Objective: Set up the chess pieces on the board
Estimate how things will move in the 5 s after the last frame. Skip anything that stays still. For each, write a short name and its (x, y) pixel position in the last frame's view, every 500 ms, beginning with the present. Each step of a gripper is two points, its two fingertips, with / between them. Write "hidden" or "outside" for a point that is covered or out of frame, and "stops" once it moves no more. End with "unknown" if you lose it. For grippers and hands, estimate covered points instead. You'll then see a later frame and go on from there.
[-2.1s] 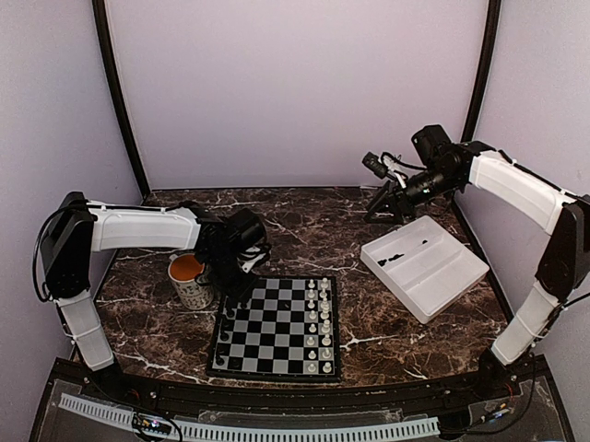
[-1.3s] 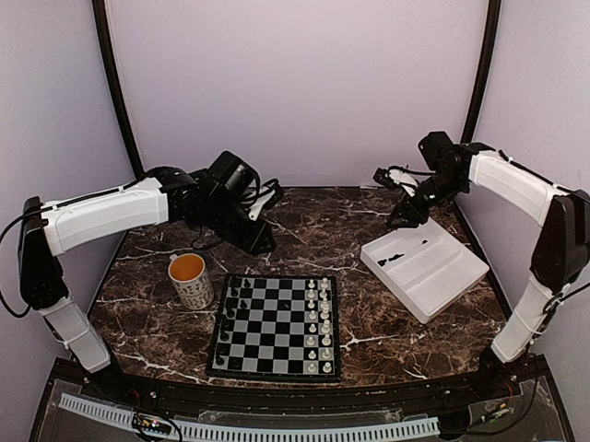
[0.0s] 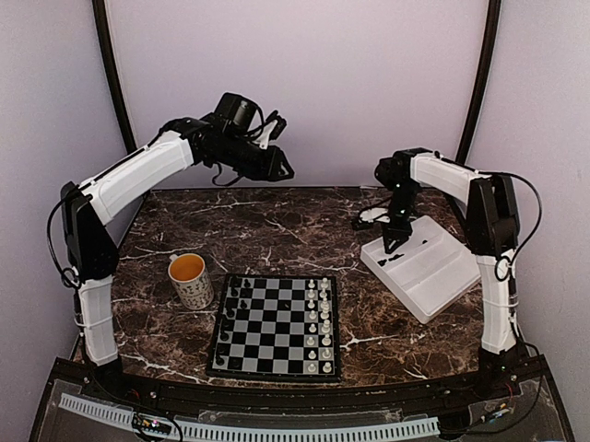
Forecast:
black chess pawn: (382, 262) (381, 262) (379, 262) (375, 258) (375, 257) (378, 260) (382, 248) (382, 229) (365, 223) (348, 217) (345, 215)
robot's left gripper: (284, 176)/(292, 176) (279, 184)/(288, 184) (279, 185)/(288, 185) (297, 197)/(305, 197) (304, 208)/(311, 209) (299, 206)/(307, 208) (301, 202)/(309, 203) (328, 211)/(335, 212) (340, 215)/(347, 214) stops
robot's right gripper: (388, 253)/(387, 245) (388, 261)/(385, 252) (384, 264)/(381, 257) (390, 258)/(389, 254) (380, 260)/(379, 252) (378, 262)/(376, 255) (394, 255)/(394, 251) (376, 223)/(377, 220) (350, 220)/(350, 217) stops

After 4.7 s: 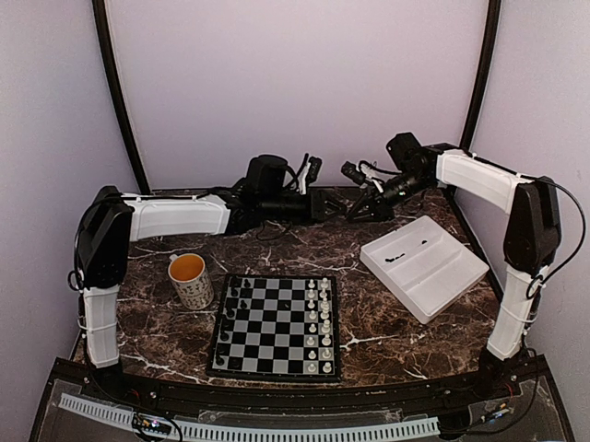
black chess pawn: (345, 215) (346, 215) (317, 236) (252, 299) (246, 306) (243, 311) stops
robot's left gripper: (339, 212)/(345, 210) (342, 213)/(344, 212) (314, 233)/(316, 234) (250, 292)/(252, 293) (241, 299)/(244, 300) (242, 307)/(244, 309) (242, 310)/(245, 313) (241, 310)/(246, 314) (240, 309)/(245, 313) (250, 282)/(257, 287) (249, 178)/(281, 184)
robot's right gripper: (348, 221)/(348, 217) (347, 221)/(347, 218) (361, 241)/(361, 232) (364, 242)/(368, 232) (361, 242)/(364, 231) (361, 242)/(364, 232) (361, 243)/(364, 232) (361, 244)/(364, 233) (361, 244)/(364, 233) (362, 234)/(365, 223) (375, 188)/(383, 172)

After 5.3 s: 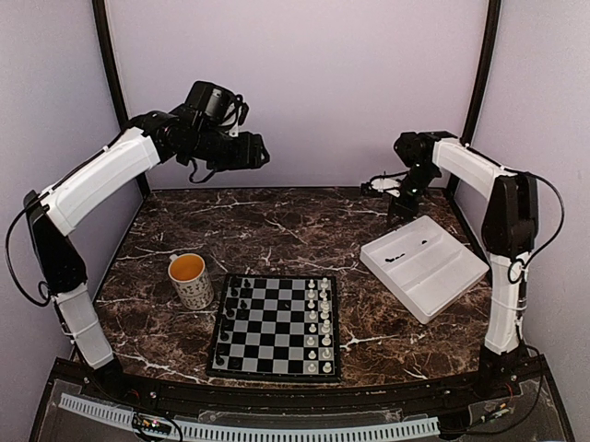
black chess pawn: (390, 260) (390, 260) (390, 260) (391, 261) (393, 262) (392, 261) (389, 260) (385, 260) (380, 260) (376, 258) (375, 257)
robot's left gripper: (245, 162)/(270, 159) (248, 168)/(272, 168) (248, 173)/(272, 174) (249, 174)/(272, 175) (248, 177)/(271, 179) (249, 180)/(271, 181) (252, 178)/(274, 179) (253, 178)/(275, 178) (254, 178)/(276, 177) (256, 177)/(277, 177) (257, 172)/(279, 170)
robot's right gripper: (389, 227)/(390, 217) (403, 232)/(404, 225) (394, 254)/(396, 246) (391, 263)/(394, 256) (399, 264)/(401, 257) (400, 264)/(402, 260) (395, 260)/(398, 254) (386, 262)/(387, 254) (385, 262)/(385, 258) (385, 260)/(385, 254) (376, 261)/(376, 254)

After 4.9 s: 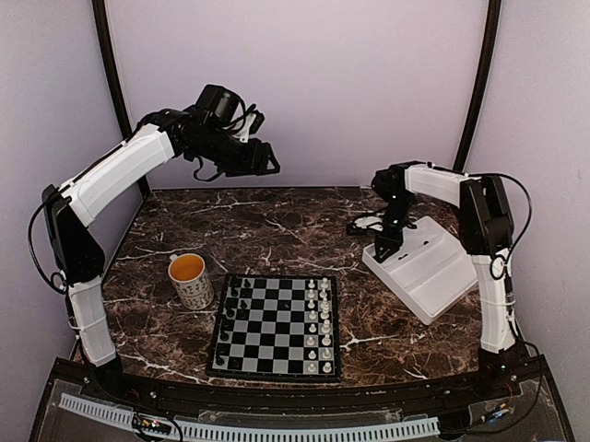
white plastic tray: (426, 268) (425, 268) (424, 267) (424, 267) (424, 267) (420, 266) (415, 264) stops
black chess pawn: (375, 258) (374, 256) (373, 254) (372, 254) (372, 255) (370, 254) (364, 250) (361, 246) stops
robot's right gripper: (379, 261)/(379, 254) (375, 261)/(374, 255) (376, 257)/(376, 255) (380, 252)/(381, 248) (376, 258)/(376, 252) (370, 260)/(369, 252) (361, 250)/(362, 245) (362, 249)/(362, 248) (373, 247)/(374, 242) (359, 246)/(359, 240) (360, 254)/(358, 245)

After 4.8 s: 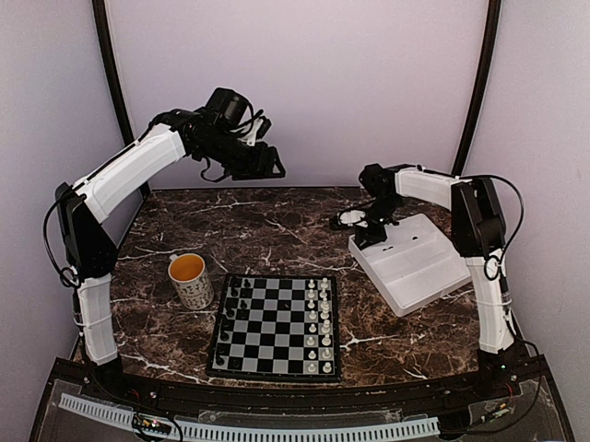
black chess pawn: (359, 246) (359, 248) (367, 246) (359, 228) (349, 231) (339, 238) (331, 243) (329, 240) (329, 239) (331, 238) (334, 234)
robot's left gripper: (263, 176)/(284, 175) (264, 175)/(285, 174) (264, 176)/(285, 174) (277, 170)/(296, 169) (295, 218)/(312, 215) (302, 238)/(313, 230) (318, 241)/(326, 232) (322, 240)/(328, 232) (324, 241)/(330, 233) (327, 240)/(330, 236) (328, 236)/(330, 233)
robot's right gripper: (359, 249)/(358, 244) (358, 251)/(357, 249) (371, 246)/(371, 245) (363, 226)/(363, 225) (342, 225)/(342, 224) (335, 247)/(335, 245) (333, 243)/(333, 241) (332, 241)/(332, 239) (331, 241)/(331, 239) (332, 240)/(332, 238) (336, 232)/(336, 222)

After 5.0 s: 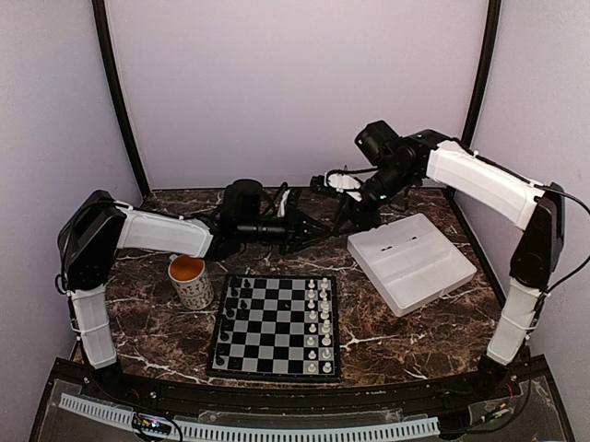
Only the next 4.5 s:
black chess pawn: (334, 234) (331, 223) (329, 205) (330, 204) (330, 204) (330, 204) (327, 197) (291, 239) (265, 291) (249, 322)
robot's left gripper: (328, 236)/(330, 233) (325, 224)/(327, 221) (322, 208)/(323, 205) (322, 205)/(324, 202) (322, 205)/(324, 202) (322, 206)/(323, 203) (314, 212)/(322, 202) (219, 160)/(245, 149) (167, 175)/(200, 167) (152, 182)/(184, 174)
robot's right gripper: (336, 232)/(336, 222) (349, 204)/(349, 199) (343, 207)/(341, 211) (330, 209)/(329, 212) (330, 206)/(329, 208) (330, 205)/(330, 206) (330, 197)/(330, 197) (293, 241)/(294, 239) (264, 303)/(264, 301) (253, 324)/(252, 321)

